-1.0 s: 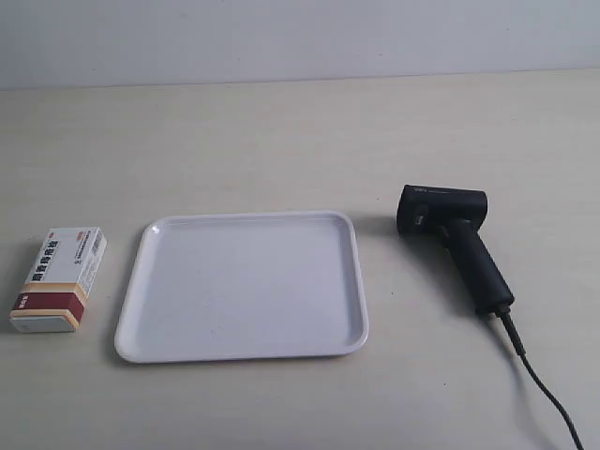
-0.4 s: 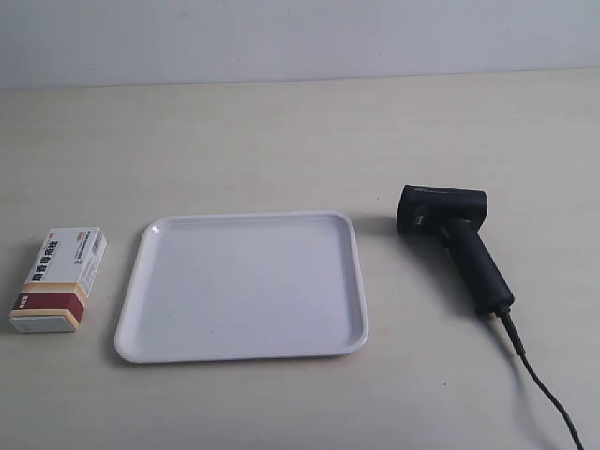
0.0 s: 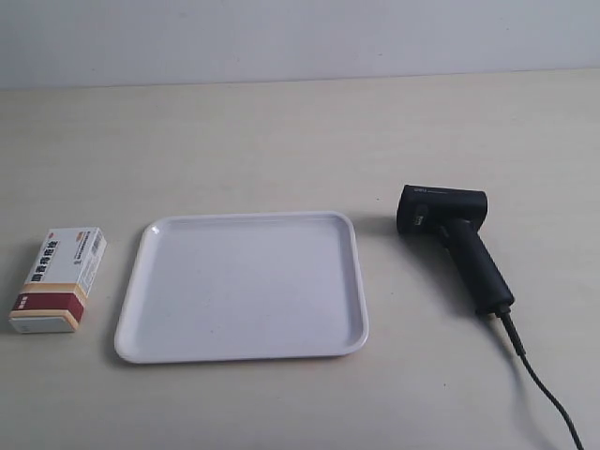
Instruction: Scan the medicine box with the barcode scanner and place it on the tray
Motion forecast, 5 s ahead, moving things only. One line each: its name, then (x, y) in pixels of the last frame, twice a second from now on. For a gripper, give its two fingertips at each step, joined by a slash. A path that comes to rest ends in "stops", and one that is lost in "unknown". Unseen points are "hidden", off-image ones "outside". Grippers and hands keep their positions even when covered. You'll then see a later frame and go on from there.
white and red medicine box: (59, 279) (59, 279) (59, 279) (66, 277) (179, 190) (229, 207) (243, 226) (237, 233) (232, 243) (230, 254) (230, 270)
black barcode scanner: (457, 243) (457, 243) (457, 243) (457, 243) (457, 243) (457, 243) (458, 239) (460, 236) (465, 231) (468, 231) (458, 246)
robot's left gripper: outside outside/(6, 223) (27, 256)/(112, 268) (52, 268)/(100, 276) (145, 150)/(177, 195) (234, 200)/(244, 257) (236, 204)/(246, 260) (232, 205)/(243, 260) (225, 222)/(233, 277) (229, 242)/(240, 292) (213, 206)/(244, 283)
robot's right gripper: outside outside outside outside outside (465, 236)/(528, 239) (429, 228)/(491, 228) (441, 237)/(489, 226) (438, 221)/(483, 200) (432, 245)/(477, 234) (420, 247)/(489, 240)

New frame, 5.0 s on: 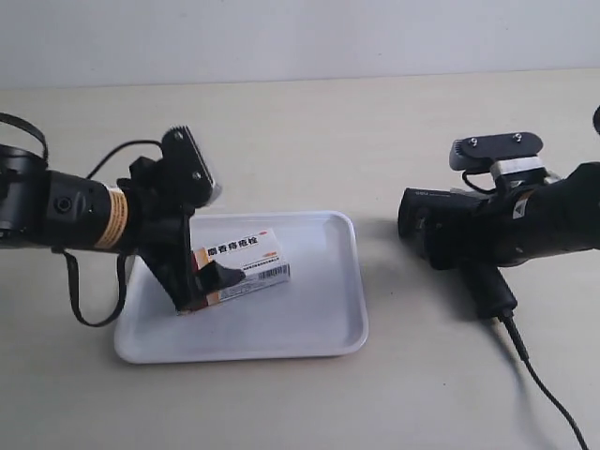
robot's left gripper: (213, 206)/(244, 283) (163, 103)/(169, 109) (38, 208)/(40, 210) outside outside outside stops
robot's right gripper: (420, 247)/(489, 240) (551, 115)/(569, 113) outside outside outside outside outside outside outside outside outside

